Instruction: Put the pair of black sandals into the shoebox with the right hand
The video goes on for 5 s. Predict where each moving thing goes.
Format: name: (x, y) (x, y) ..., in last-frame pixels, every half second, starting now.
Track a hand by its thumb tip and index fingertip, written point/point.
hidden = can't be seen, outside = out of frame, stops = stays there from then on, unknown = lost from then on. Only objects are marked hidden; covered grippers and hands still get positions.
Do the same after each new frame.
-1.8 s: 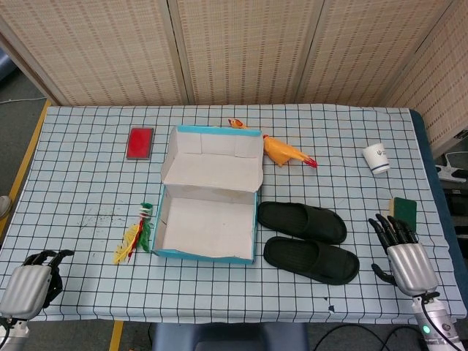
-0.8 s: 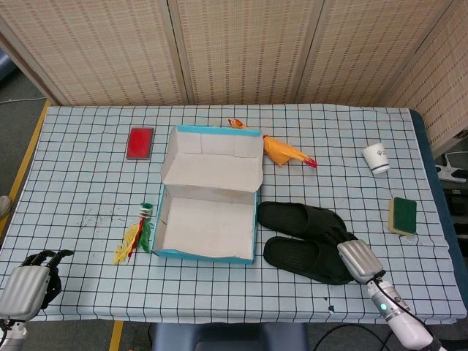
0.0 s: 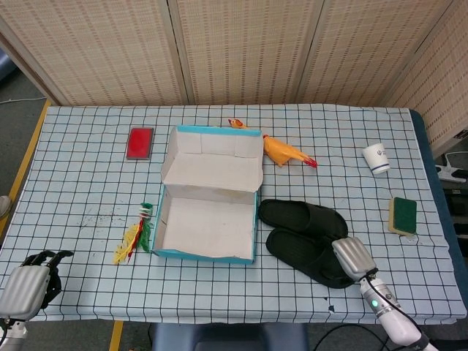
black sandal: (312, 258) (311, 253) (288, 247) (221, 243) (207, 235) (203, 234) (202, 237) (209, 238) (212, 235) stops
right robot hand: (328, 263)/(319, 241) (329, 259)/(319, 235) (307, 253)/(296, 229) (240, 245)/(228, 224) (224, 237)/(211, 219) (217, 235)/(205, 219) (216, 238)/(204, 222) (223, 239)/(207, 217) (238, 236)/(216, 203) (285, 233)/(269, 194) (310, 226)/(295, 193)

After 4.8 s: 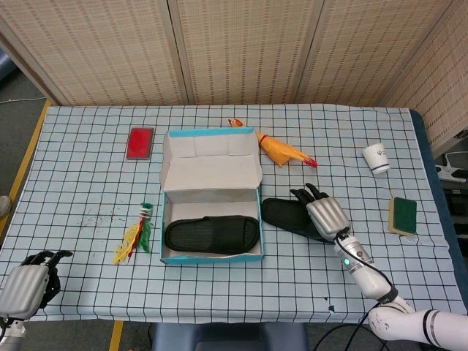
black sandal: (305, 220) (305, 220) (305, 219) (306, 218) (304, 211) (302, 203) (274, 201) (242, 205) (232, 206) stops
right robot hand: (307, 227)/(291, 191) (314, 223)/(301, 196) (314, 222)/(301, 200) (318, 222)/(309, 202) (319, 219)/(312, 200) (320, 215)/(311, 193) (294, 217)/(285, 191) (248, 222)/(239, 196) (244, 224)/(238, 197) (262, 222)/(254, 196) (270, 224)/(261, 197)

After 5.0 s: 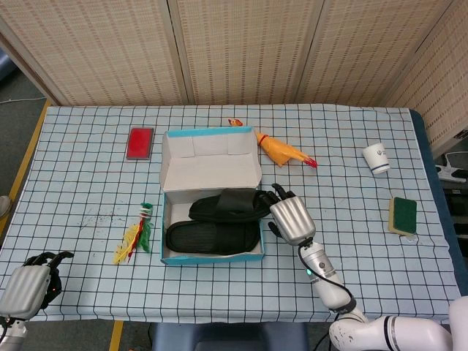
black sandal: (230, 206) (233, 205) (226, 204) (219, 208) (222, 213) (220, 219) (222, 217) (218, 221) stops
right robot hand: (270, 224)/(261, 197) (273, 219)/(267, 195) (268, 218)/(262, 195) (261, 222)/(256, 199) (263, 226)/(258, 202) (263, 232)/(256, 204) (262, 230)/(253, 205) (257, 229)/(248, 200) (254, 225)/(237, 185) (254, 224)/(241, 191) (255, 228)/(247, 205)

